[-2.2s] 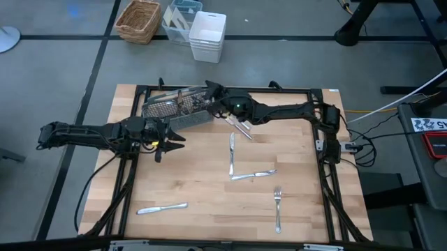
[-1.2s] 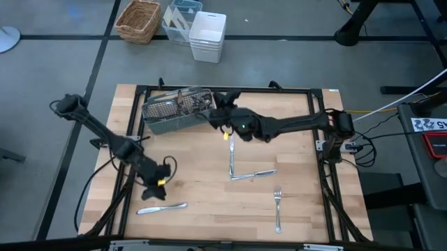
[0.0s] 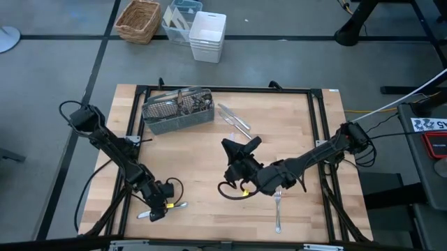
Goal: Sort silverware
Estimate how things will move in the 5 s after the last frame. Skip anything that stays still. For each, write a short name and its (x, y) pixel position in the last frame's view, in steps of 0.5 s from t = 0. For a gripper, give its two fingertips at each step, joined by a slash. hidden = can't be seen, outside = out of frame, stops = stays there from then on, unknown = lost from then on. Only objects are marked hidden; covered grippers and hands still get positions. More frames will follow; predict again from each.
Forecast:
silver table knife: (162, 210) (162, 210) (162, 210) (162, 210) (162, 209) (163, 207) (168, 193) (172, 180) stops
robot's left gripper: (164, 209)/(165, 214) (164, 205)/(165, 210) (165, 206)/(165, 211) (165, 205)/(165, 211) (166, 205)/(166, 207) (170, 200)/(170, 201) (177, 188)/(177, 189) (178, 178)/(178, 178) (176, 176)/(176, 176) (169, 183)/(169, 183) (169, 185)/(174, 185)
robot's right gripper: (223, 141)/(224, 139) (222, 142)/(223, 140) (222, 142)/(223, 140) (222, 142)/(223, 140) (222, 142)/(223, 140) (234, 134)/(236, 132) (249, 137)/(250, 135) (247, 145)/(247, 143) (244, 153)/(244, 151) stops

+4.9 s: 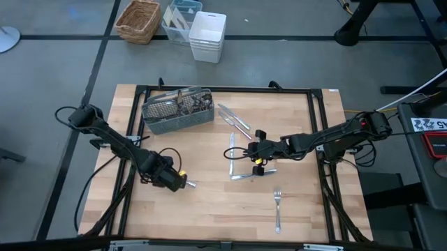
robot's left gripper: (168, 185)/(173, 186) (175, 179)/(181, 177) (179, 183)/(185, 181) (179, 180)/(184, 179) (167, 173)/(173, 172) (172, 176)/(177, 174) (175, 182)/(181, 182) (171, 180)/(177, 180) (172, 174)/(177, 174) (172, 173)/(177, 173) (173, 178)/(174, 178)

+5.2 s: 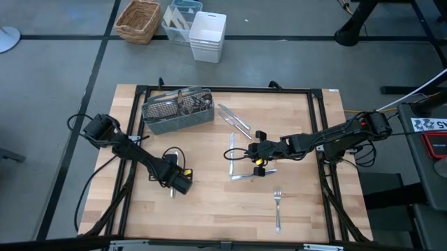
silver table knife: (173, 175) (182, 176) (185, 165) (188, 154) (188, 140) (175, 112) (169, 97) (168, 89) (171, 95) (173, 100) (177, 102)
robot's left gripper: (175, 177)/(176, 177) (182, 177)/(183, 177) (188, 170)/(190, 170) (193, 162)/(194, 162) (190, 142)/(191, 142) (179, 118)/(181, 118) (164, 96)/(165, 96) (166, 92)/(167, 92) (169, 98)/(171, 98) (171, 102)/(174, 102) (172, 105)/(175, 105)

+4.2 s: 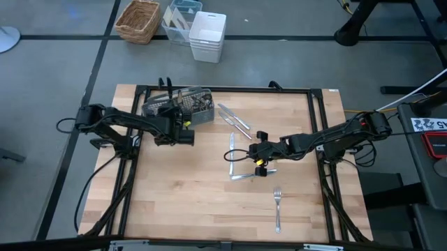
silver table knife: (171, 98) (175, 101) (178, 103) stops
robot's left gripper: (171, 100)/(173, 100) (171, 103)/(174, 103) (169, 104)/(175, 105) (166, 102)/(172, 102) (173, 108)/(179, 109) (212, 137)/(216, 140) (229, 155)/(232, 158) (230, 151)/(235, 153) (229, 155)/(234, 156) stops
robot's right gripper: (247, 156)/(247, 154) (247, 156)/(247, 154) (247, 156)/(247, 154) (246, 155)/(246, 154) (253, 154)/(253, 152) (262, 158)/(262, 156) (273, 175)/(273, 173) stops

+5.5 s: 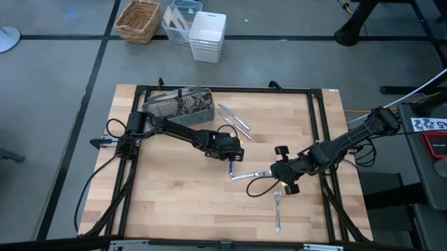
silver table knife: (232, 154) (232, 155) (231, 155) (224, 155) (220, 155) (220, 155) (219, 155) (218, 155) (213, 155) stops
robot's left gripper: (228, 157)/(233, 158) (236, 154)/(241, 155) (236, 158)/(241, 159) (226, 159)/(231, 161) (219, 159)/(224, 161) (218, 154)/(223, 156) (218, 155)/(223, 156) (216, 156)/(221, 157) (211, 158)/(212, 159) stops

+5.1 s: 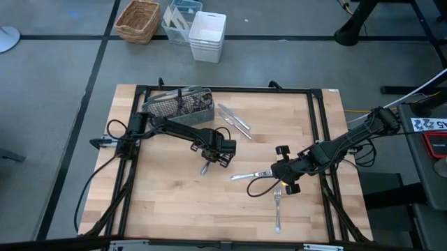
silver table knife: (213, 157) (212, 161) (212, 161) (212, 161) (211, 161) (211, 162) (211, 158) (212, 155) (209, 133) (192, 112) (172, 100)
robot's left gripper: (212, 158)/(212, 158) (210, 162)/(213, 163) (211, 159)/(214, 160) (211, 160)/(214, 162) (210, 160)/(213, 162) (211, 161)/(212, 161) (212, 157)/(213, 157) (212, 156)/(214, 157) (212, 135)/(213, 136) (185, 109)/(186, 110) (174, 100)/(176, 101)

